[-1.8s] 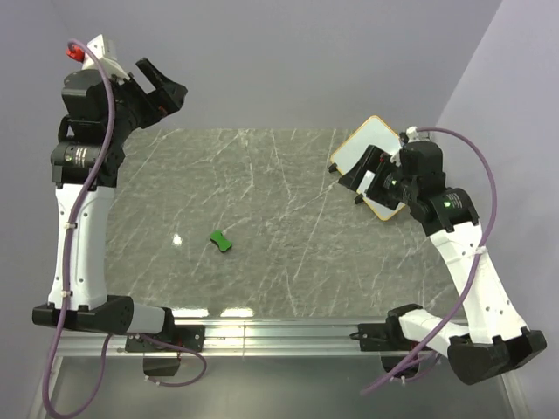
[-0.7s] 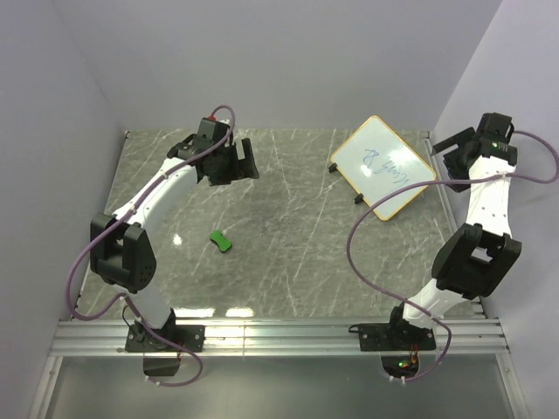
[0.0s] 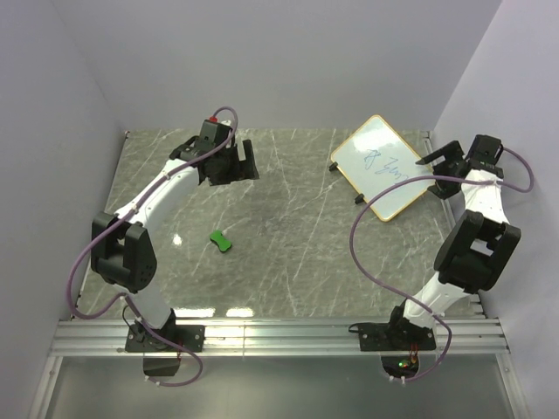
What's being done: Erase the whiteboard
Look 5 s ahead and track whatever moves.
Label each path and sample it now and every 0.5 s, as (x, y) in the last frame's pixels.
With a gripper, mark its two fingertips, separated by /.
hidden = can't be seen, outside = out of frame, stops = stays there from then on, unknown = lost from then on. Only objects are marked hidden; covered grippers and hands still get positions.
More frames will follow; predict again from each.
yellow-framed whiteboard: (383, 168) (383, 168) (382, 167) (373, 165) (364, 165) (350, 165) (310, 188) (282, 197) (279, 187) stops
robot's left gripper: (230, 181)/(258, 176) (233, 182)/(260, 177) (233, 183)/(260, 178) (234, 185)/(260, 180) (235, 186)/(261, 181) (227, 189)/(252, 182) (227, 188)/(251, 182) (222, 186)/(246, 179) (208, 199)/(232, 191) (211, 240)/(234, 234) (212, 246)/(232, 240)
robot's right gripper: (419, 163)/(430, 187) (432, 158)/(444, 182) (418, 153)/(429, 173) (405, 160)/(407, 164) (389, 168)/(391, 169) (364, 169)/(364, 169) (344, 183)/(344, 183) (293, 208)/(293, 208) (291, 187)/(291, 187) (294, 193)/(294, 193) (294, 193)/(295, 193)

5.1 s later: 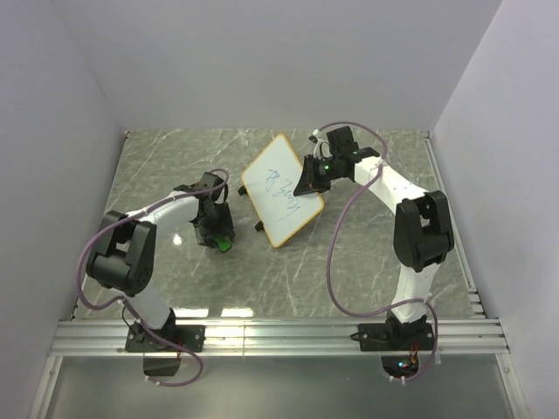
green eraser: (221, 241) (221, 240) (225, 225) (262, 197) (285, 204) (281, 187) (267, 173) (286, 186) (276, 175) (274, 173) (286, 205)
robot's left gripper: (214, 246)/(232, 240) (218, 243)/(227, 241) (220, 231)/(229, 229) (260, 190)/(268, 190) (286, 212)/(293, 213) (283, 191)/(289, 191) (267, 177)/(273, 177) (290, 211)/(295, 212) (275, 169)/(280, 168) (267, 175)/(273, 175) (285, 221)/(290, 222)
robot's right gripper: (294, 194)/(296, 195) (289, 192)/(310, 194) (305, 179)/(315, 181) (305, 182)/(305, 182) stops

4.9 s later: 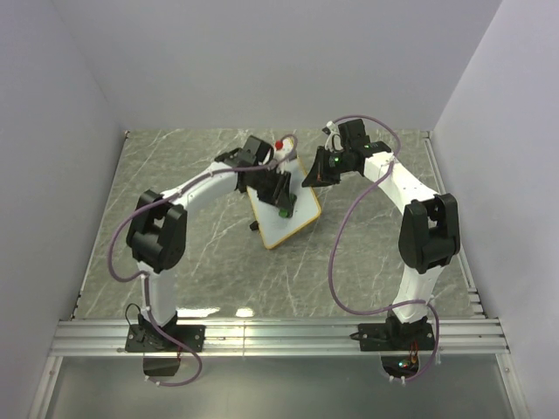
green eraser: (287, 206) (276, 201) (261, 181) (264, 172) (282, 198) (271, 192) (288, 190) (292, 205) (267, 206) (247, 189) (221, 188)
robot's left gripper: (286, 210)/(292, 211) (277, 232)/(282, 233) (258, 181)/(264, 180) (258, 173)/(264, 173) (285, 208)/(291, 209) (271, 196)/(276, 196) (286, 192)/(292, 193) (293, 209)/(299, 210) (277, 220)/(283, 220) (253, 188)/(260, 187) (210, 193)/(217, 192)
robot's right gripper: (304, 186)/(304, 186) (301, 183)/(301, 183) (301, 183)/(301, 183) (301, 184)/(301, 184) (301, 184)/(301, 184) (301, 184)/(301, 184) (301, 184)/(301, 184) (301, 186)/(301, 186) (299, 185)/(299, 185) (298, 184)/(298, 184) (300, 175)/(323, 181)

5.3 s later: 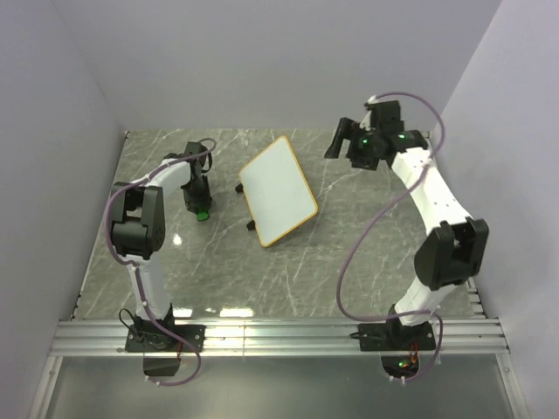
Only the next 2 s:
robot's left gripper: (199, 214)/(207, 212) (185, 198)/(213, 191) (178, 141)/(208, 130) (186, 101)/(215, 95) (169, 98)/(200, 88)
robot's right gripper: (326, 156)/(351, 165) (350, 146)/(377, 156) (368, 135)/(395, 148) (386, 132)/(408, 147) (390, 136)/(412, 151)

